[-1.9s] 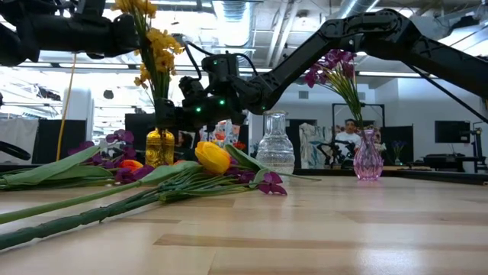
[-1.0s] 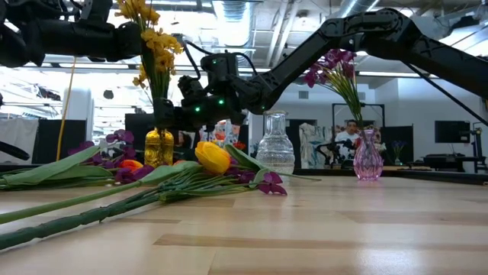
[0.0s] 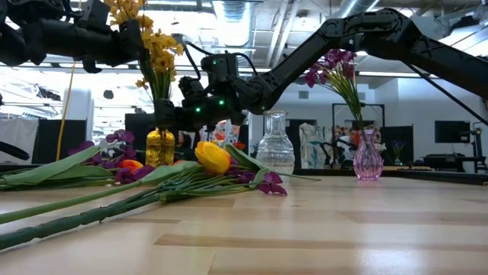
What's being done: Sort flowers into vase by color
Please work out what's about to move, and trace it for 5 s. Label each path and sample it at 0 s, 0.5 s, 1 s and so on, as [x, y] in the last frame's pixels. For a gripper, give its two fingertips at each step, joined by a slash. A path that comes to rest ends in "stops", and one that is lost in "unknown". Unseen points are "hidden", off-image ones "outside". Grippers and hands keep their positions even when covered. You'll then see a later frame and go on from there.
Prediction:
yellow flower bunch: [143, 61] [142, 63] [142, 65] [142, 66] [143, 69] [145, 71] [144, 75] [142, 80] [144, 81] [142, 80] [140, 80]
robot's left gripper: [149, 63]/[149, 63] [147, 67]/[147, 67] [139, 67]/[139, 67] [141, 70]/[141, 70] [145, 73]/[145, 73] [149, 79]/[149, 79] [148, 93]/[148, 93] [148, 96]/[148, 96] [143, 97]/[150, 97] [141, 96]/[151, 96] [131, 91]/[142, 89]

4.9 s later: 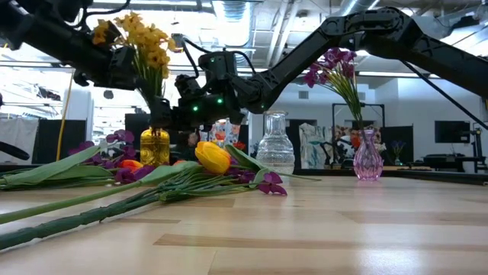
robot's left gripper: [135, 89]/[147, 88] [128, 91]/[138, 89] [127, 93]/[137, 91] [127, 94]/[137, 92] [127, 93]/[137, 91] [127, 93]/[137, 91] [127, 94]/[136, 92] [130, 102]/[136, 98] [126, 109]/[127, 98] [124, 90]/[118, 68] [125, 86]/[119, 60]
robot's right gripper: [149, 122]/[162, 124] [148, 121]/[163, 124] [148, 123]/[163, 126] [149, 123]/[164, 125] [155, 121]/[170, 123] [169, 119]/[182, 120] [185, 110]/[197, 112] [216, 86]/[224, 86] [252, 54]/[254, 56] [287, 41]/[285, 46] [345, 37]/[341, 38]

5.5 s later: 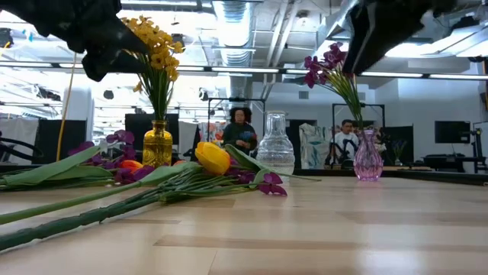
yellow-orange tulip: [246, 163] [246, 163] [246, 163] [246, 163] [247, 161] [248, 159] [251, 116] [253, 63] [284, 6] [302, 4] [288, 16]
robot's left gripper: [149, 70]/[148, 53] [151, 91]/[152, 79] [154, 90]/[155, 78] stops
robot's right gripper: [356, 76]/[345, 74] [316, 144]/[302, 133] [278, 165]/[266, 150] [269, 190]/[258, 175] [269, 187]/[265, 181] [268, 178]/[266, 176] [271, 156]/[269, 154] [268, 79]/[267, 79] [276, 3]/[276, 4] outside outside

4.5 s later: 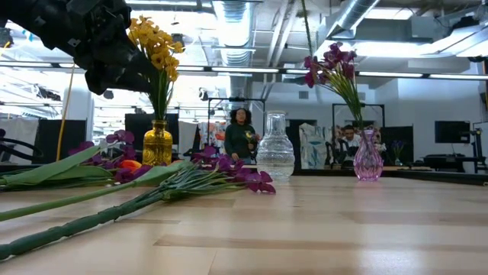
yellow-orange tulip: [302, 4] [288, 16] [277, 25] [274, 33] [273, 40] [274, 50] [274, 70] [272, 80] stops
robot's right gripper: outside outside [273, 11]/[274, 12] [267, 23]/[269, 24] [266, 29]/[267, 30] [266, 32]/[267, 34] [265, 31]/[269, 34] [264, 42]/[270, 47] [266, 45]/[275, 51] [274, 32]/[281, 39] [291, 9]/[295, 19]

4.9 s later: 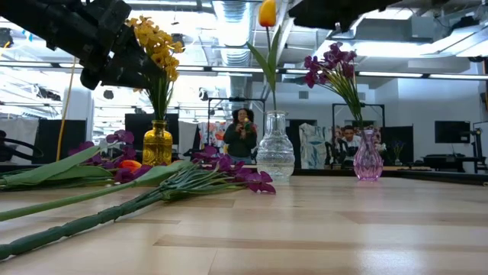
purple flower bunch: [75, 168] [75, 168] [75, 168] [75, 168] [75, 168] [75, 169] [76, 169] [78, 168] [92, 147] [117, 105] [147, 54]
yellow-orange tulip: [61, 170] [61, 170] [61, 170] [61, 170] [61, 170] [61, 172] [62, 173] [66, 173] [91, 170] [107, 170] [112, 172]
purple flower bunch: [151, 197] [151, 197] [151, 197] [151, 197] [151, 197] [151, 197] [151, 197] [151, 197] [161, 196] [169, 195] [172, 194]
robot's left gripper: [153, 86]/[162, 76] [155, 87]/[161, 76] [147, 62]/[149, 43] [78, 70]/[79, 41] [38, 126]/[46, 115] [24, 171]/[31, 178] [28, 176]/[34, 182] [27, 181]/[28, 182] [43, 166]/[43, 166] [122, 103]/[122, 103] [152, 57]/[152, 57]
robot's right gripper: [288, 16]/[293, 24] outside outside [308, 7]/[304, 21] [307, 5]/[303, 19] stops

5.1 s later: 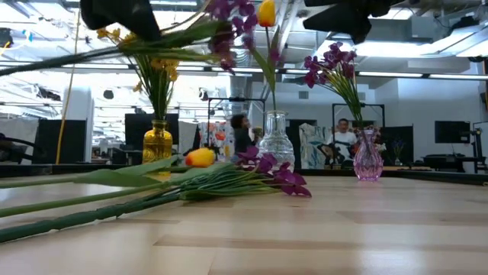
purple flower bunch: [152, 44] [166, 18] [198, 2] [220, 6] [264, 17] [276, 17] [276, 17] [276, 17] [287, 23] [316, 27] [349, 28]
robot's left gripper: [158, 48]/[158, 48] [191, 6]/[191, 6] outside outside outside outside outside outside outside outside outside
robot's right gripper: [306, 3]/[305, 25] outside/[308, 27] outside/[301, 5] outside outside outside outside outside outside outside outside

